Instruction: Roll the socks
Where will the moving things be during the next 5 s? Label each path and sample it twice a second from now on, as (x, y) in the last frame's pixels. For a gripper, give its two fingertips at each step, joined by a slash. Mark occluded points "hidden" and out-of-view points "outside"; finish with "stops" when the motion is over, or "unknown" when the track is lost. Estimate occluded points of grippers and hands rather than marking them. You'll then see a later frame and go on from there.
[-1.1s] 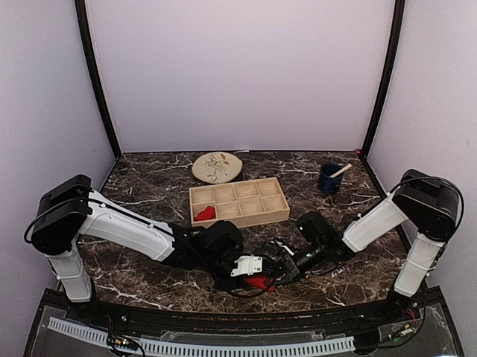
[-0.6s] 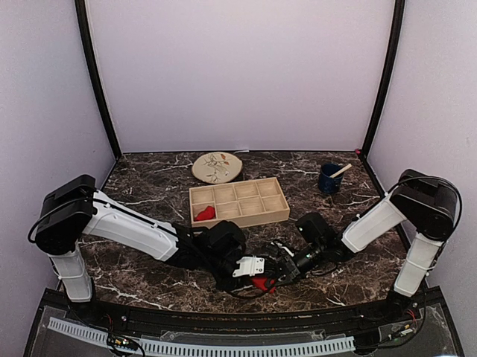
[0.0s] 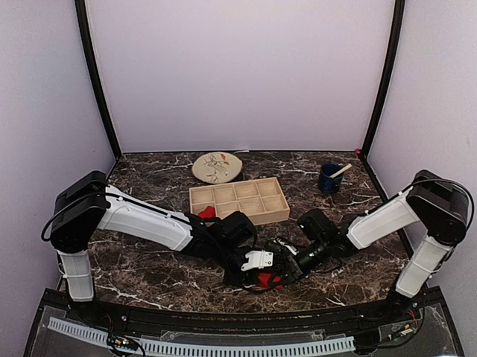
red sock: (268, 280) (269, 277) (268, 278) (267, 278) (267, 278) (263, 278) (260, 278) (254, 273) (256, 273) (257, 275) (253, 257)
robot's left gripper: (258, 280)/(257, 283) (257, 278)/(257, 280) (256, 279)/(256, 282) (256, 279)/(256, 281) (255, 280)/(255, 282) (255, 280)/(255, 282) (253, 280)/(253, 282) (245, 272)/(246, 277) (241, 267)/(244, 273) (230, 256)/(235, 263) (215, 223)/(224, 231)
robot's right gripper: (269, 283)/(273, 282) (280, 271)/(285, 268) (285, 264)/(291, 258) (278, 280)/(285, 268) (269, 285)/(277, 271) (267, 286)/(273, 274) (267, 284)/(270, 278) (260, 280)/(262, 277) (264, 280)/(266, 278) (263, 283)/(265, 281) (263, 275)/(265, 274)

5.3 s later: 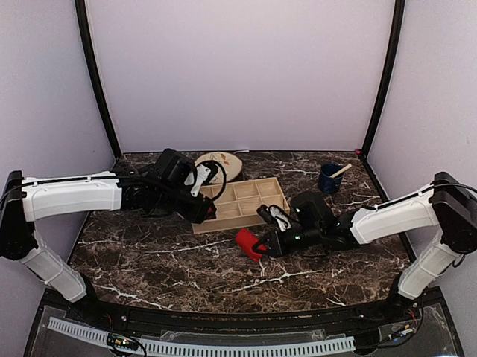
red sock: (250, 244) (231, 192) (233, 191) (227, 198) (222, 203) (221, 207) (227, 217) (231, 227) (231, 230) stops
wooden compartment tray: (239, 204) (239, 204) (239, 204) (239, 204) (237, 205) (236, 205) (239, 213) (242, 220) stops
red sock bundle: (205, 213) (205, 213) (205, 213) (205, 213) (203, 213) (201, 213) (206, 223) (210, 233) (210, 237) stops
robot's left gripper: (201, 202)/(215, 210) (184, 191)/(201, 196) (175, 192)/(192, 194) (176, 192)/(193, 194) (176, 195)/(193, 196) (177, 198)/(193, 200) (177, 204)/(192, 207) (179, 204)/(194, 207) (180, 203)/(194, 206) (178, 197)/(193, 200) (165, 184)/(183, 185)
robot's right gripper: (254, 249)/(256, 248) (235, 197)/(237, 197) (238, 197)/(241, 196) (234, 208)/(236, 207) (228, 212)/(231, 210) (226, 213)/(228, 211) (230, 222)/(232, 221) (237, 236)/(239, 234) (235, 237)/(243, 232) (233, 227)/(242, 221) (259, 203)/(270, 197)

